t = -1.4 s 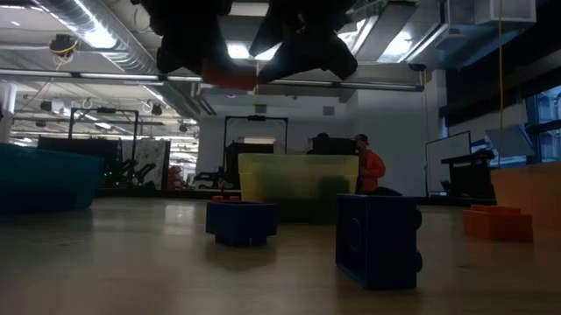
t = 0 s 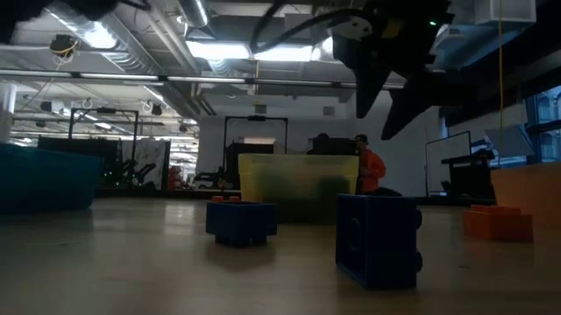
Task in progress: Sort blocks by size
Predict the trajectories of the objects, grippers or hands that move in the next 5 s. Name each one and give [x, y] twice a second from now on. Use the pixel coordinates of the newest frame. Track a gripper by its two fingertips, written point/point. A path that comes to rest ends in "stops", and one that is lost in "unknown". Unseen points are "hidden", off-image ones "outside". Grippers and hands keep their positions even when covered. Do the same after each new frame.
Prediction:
yellow-orange toy block: hidden hidden hidden hidden hidden hidden [346, 76] [357, 49] [369, 10] [370, 6] [377, 14]
robot's left gripper: [6, 39]/[32, 15] outside outside outside outside [47, 172]/[68, 153] [337, 80]/[346, 64] [368, 34]/[374, 23] [374, 2]/outside outside outside
robot's right gripper: [383, 134]/[360, 113] [405, 139]/[379, 121] [405, 139]/[379, 121] [410, 139]/[383, 120] [432, 118]/[403, 103] [445, 67]/[427, 61] [431, 89]/[417, 96] [380, 26]/[369, 55] outside/[356, 17] outside/[359, 9] outside/[364, 7]

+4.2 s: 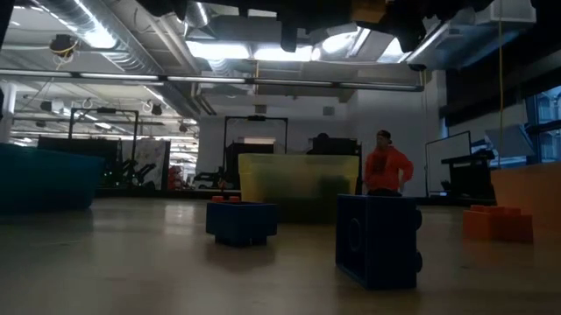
yellow-orange toy block: [369, 9] [370, 4] [383, 26] [432, 81] [515, 122] [528, 124] [531, 125] hidden hidden hidden hidden
red-orange toy block: [226, 207] [226, 207] [226, 207] [226, 207] [226, 207] [226, 207] [226, 207] [226, 207] [235, 206] [249, 204] [247, 198]
translucent yellow bin: [299, 188] [299, 188] [299, 188] [299, 188] [299, 188] [299, 188] [299, 188] [299, 188] [305, 188] [315, 189] [318, 189]
robot's left gripper: [374, 1]/outside outside [377, 8]/outside [369, 40]/[379, 21] [349, 84]/[359, 69] [296, 103]/[301, 86] [207, 171]/[207, 168] [216, 183]/[219, 184] [217, 198]/[219, 202] [235, 204]/[237, 210] [237, 198]/[238, 200]
robot's right gripper: outside/[357, 15] outside/[361, 6] [378, 7]/[370, 21] [436, 83]/[427, 90] [533, 127]/[526, 129] [559, 130]/[552, 131] [548, 131]/[540, 130] [555, 131]/[543, 130] [549, 130]/[533, 130] stops

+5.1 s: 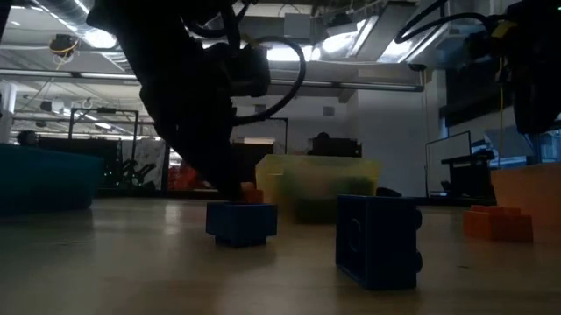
red-orange toy block: [246, 196] [246, 196] [246, 196] [256, 181] [298, 106] [359, 1] hidden hidden [359, 3] [455, 110] [545, 128]
robot's left gripper: [235, 198]/[237, 200] [236, 198]/[243, 198] [240, 203]/[242, 208] [250, 207]/[252, 211] [270, 152]/[276, 143] outside outside outside [347, 15]/outside [322, 57]/[336, 28] [320, 43]/[327, 5]
robot's right gripper: [545, 129]/[530, 131] [545, 129]/[530, 131] [545, 129]/[530, 131] [546, 127]/[529, 129] [473, 65]/[456, 77] [399, 1]/[381, 9] outside outside outside [451, 110]/[442, 109] outside/[553, 135]

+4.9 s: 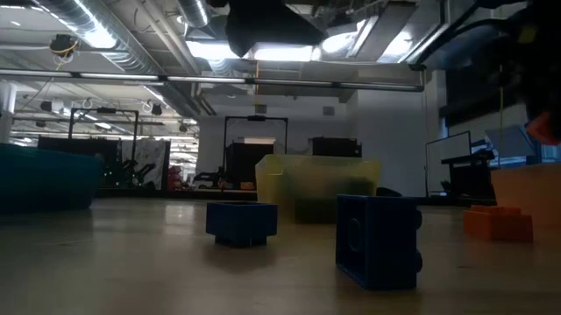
blue toy block: [242, 224] [242, 224] [242, 224] [242, 224] [243, 225] [324, 88] [378, 5] [384, 3] hidden hidden hidden
robot's left gripper: [320, 38]/[329, 0] [306, 87]/[297, 59] [255, 173]/[229, 180] [257, 197]/[228, 212] [259, 222]/[232, 238] [349, 115]/[358, 95] outside outside outside outside [332, 65]/[339, 35]
robot's right gripper: outside/[555, 135] outside/[553, 135] outside/[550, 135] outside/[543, 135] [556, 130]/[533, 134] [461, 50]/[431, 65] outside outside outside outside [392, 4]/[376, 8]

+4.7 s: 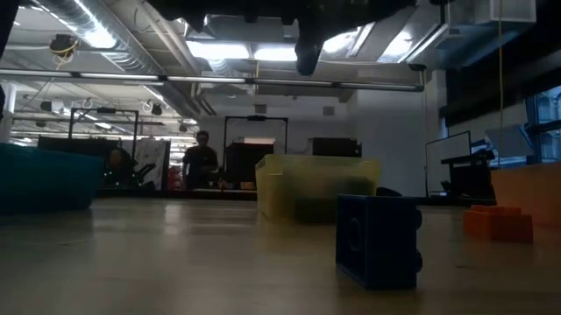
robot's left gripper: [393, 5]/outside [290, 54]/[293, 30] [159, 55]/[148, 39] [121, 86]/[111, 69] [123, 72]/[109, 53] [137, 71]/[121, 55] [141, 69]/[124, 55] [153, 82]/[146, 73] [155, 87]/[150, 79] stops
robot's right gripper: outside [405, 29]/[391, 32] [484, 104]/[469, 107] outside outside outside [537, 53]/[506, 78] [424, 17]/[399, 59] [473, 106]/[391, 107] [464, 115]/[372, 76] [424, 180]/[330, 122]

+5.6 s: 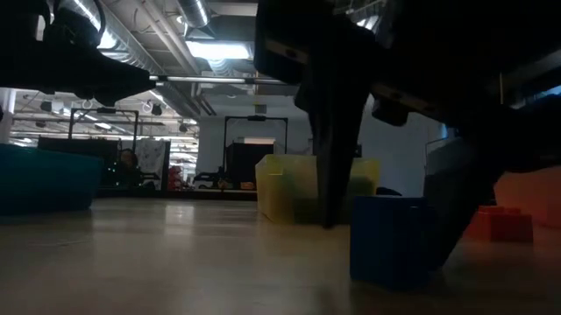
blue toy block: [392, 242] [391, 243] [391, 243] [391, 243] [391, 243] [391, 243] [391, 243] [391, 243] [396, 234] [424, 190] [450, 143]
robot's right gripper: [428, 265]/[323, 224] [389, 256]/[335, 235] [401, 260]/[349, 241] [414, 263]/[361, 246] [391, 258]/[339, 238] [436, 226]/[344, 205] [445, 196]/[336, 190] [454, 200]/[334, 196] [441, 248]/[331, 233] [412, 235]/[378, 228] [470, 145]/[447, 145]

